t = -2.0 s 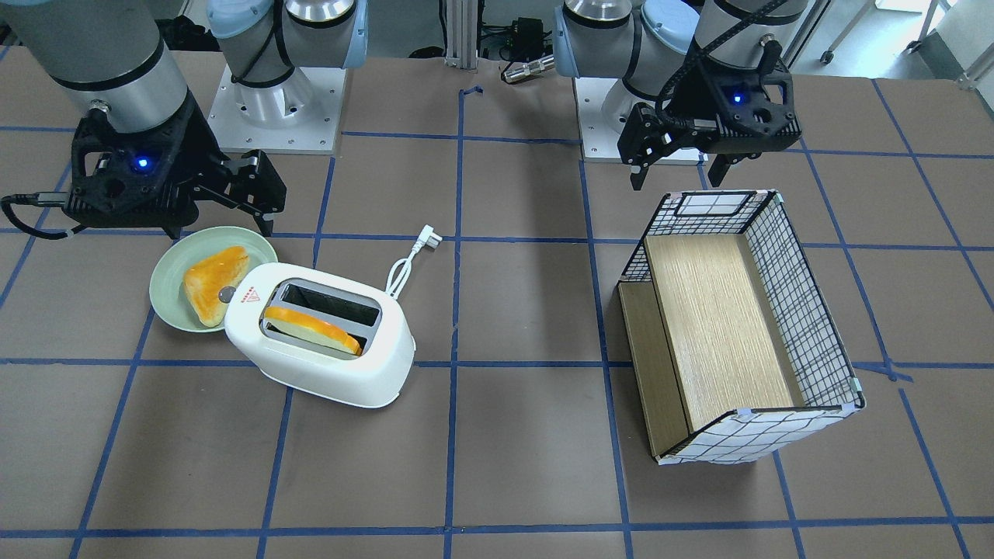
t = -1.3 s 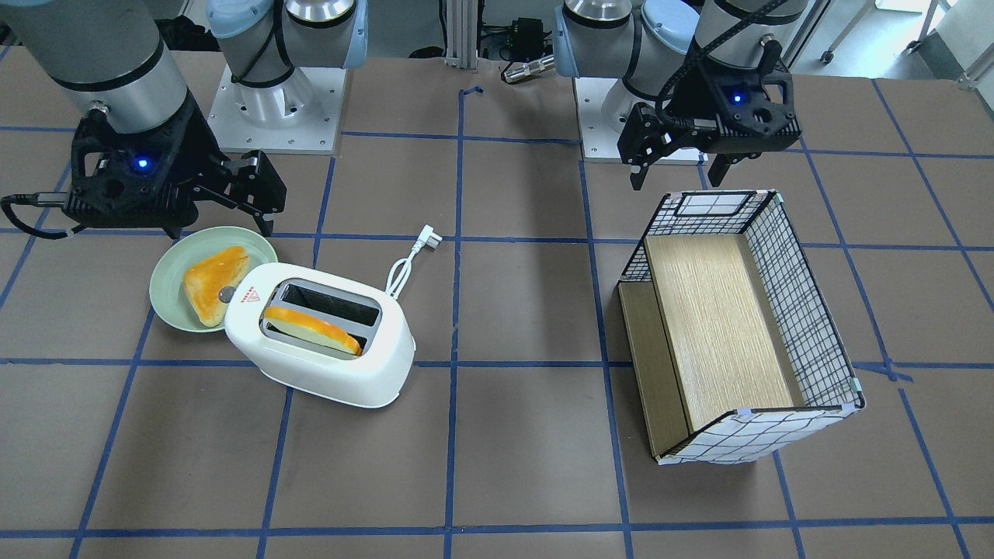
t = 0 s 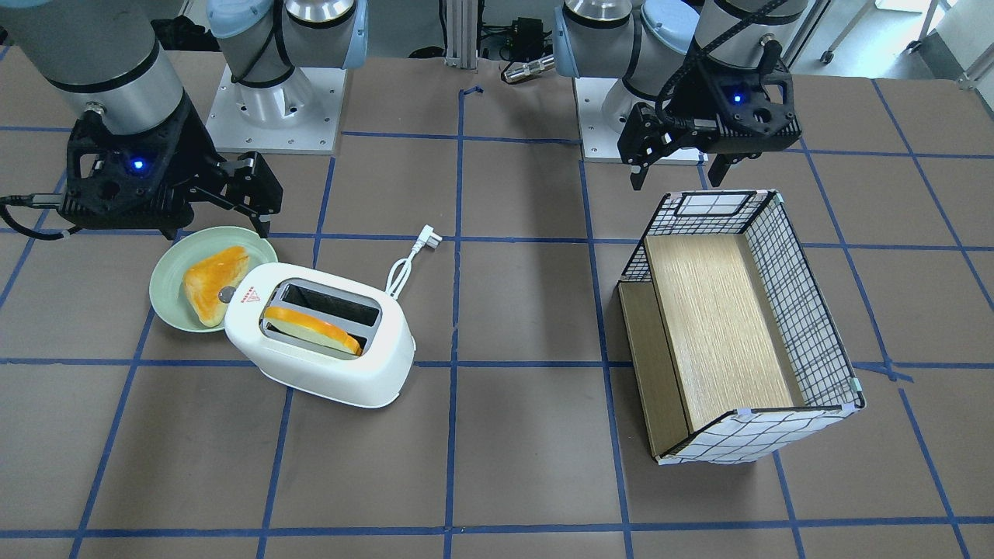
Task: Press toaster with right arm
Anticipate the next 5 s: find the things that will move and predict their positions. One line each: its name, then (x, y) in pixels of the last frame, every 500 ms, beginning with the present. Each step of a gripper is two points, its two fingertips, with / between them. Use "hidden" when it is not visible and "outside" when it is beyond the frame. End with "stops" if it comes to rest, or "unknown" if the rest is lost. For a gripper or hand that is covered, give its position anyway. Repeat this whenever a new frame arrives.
robot's right gripper: (264, 232)/(180, 233) (241, 235)/(157, 238) (193, 244)/(116, 252) (208, 264)/(180, 269) (214, 274)/(208, 275) (218, 275)/(218, 275) (226, 277)/(226, 277) (214, 279)/(213, 279) (217, 284)/(216, 284) (222, 290)/(222, 290) (226, 295)/(226, 295)

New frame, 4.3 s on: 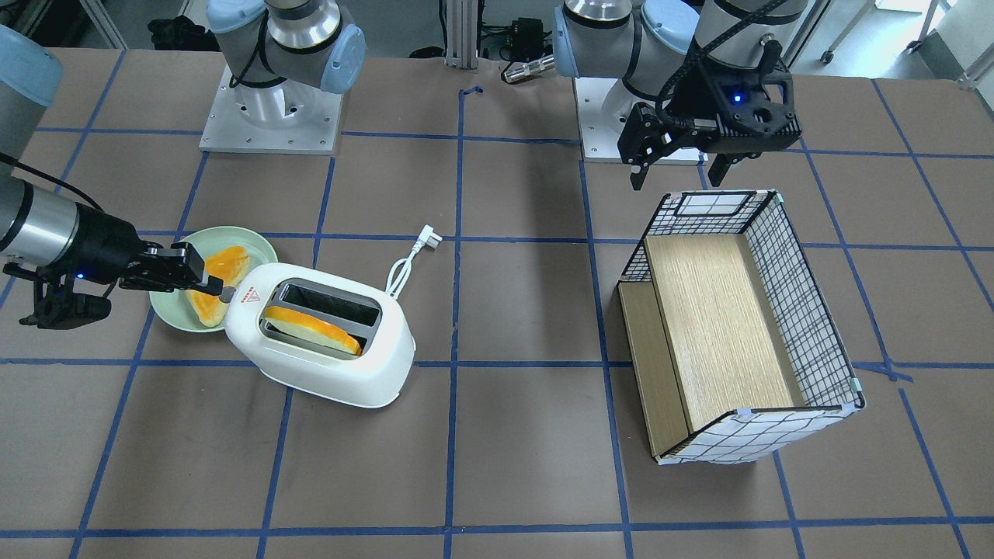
robot's right gripper: (221, 287)/(221, 287) (222, 293)/(222, 294) (231, 294)/(230, 294) (231, 293)/(231, 293) (240, 290)/(239, 290) (240, 295)/(240, 295) (242, 300)/(241, 300) (244, 304)/(244, 304) (228, 299)/(228, 299) (196, 270)/(196, 270) (155, 234)/(155, 234)

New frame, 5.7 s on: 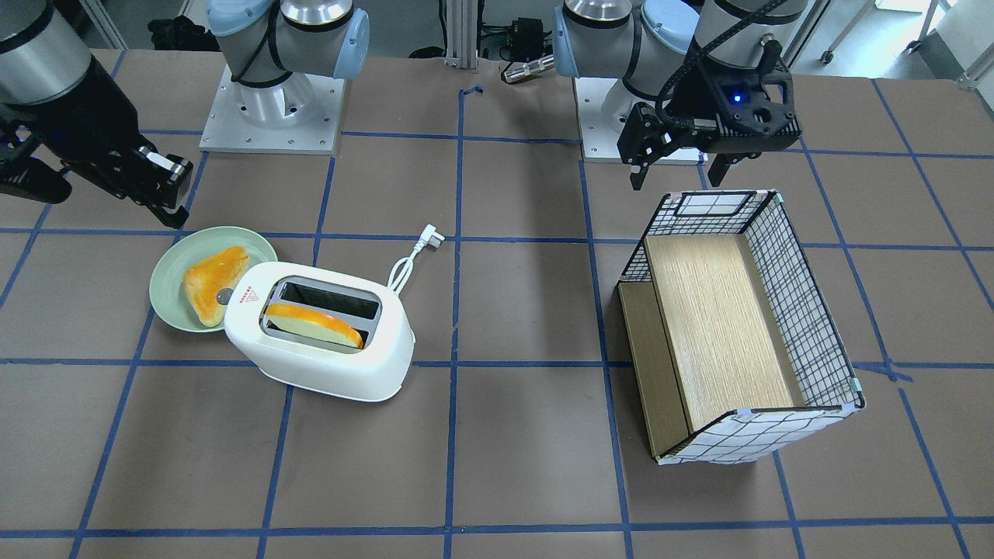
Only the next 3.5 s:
robot's right gripper: (191, 224)/(182, 223) (232, 228)/(177, 217) (269, 233)/(192, 219) (270, 231)/(187, 225) (259, 230)/(174, 222) (256, 228)/(170, 222) (240, 229)/(154, 221) (236, 225)/(149, 216)

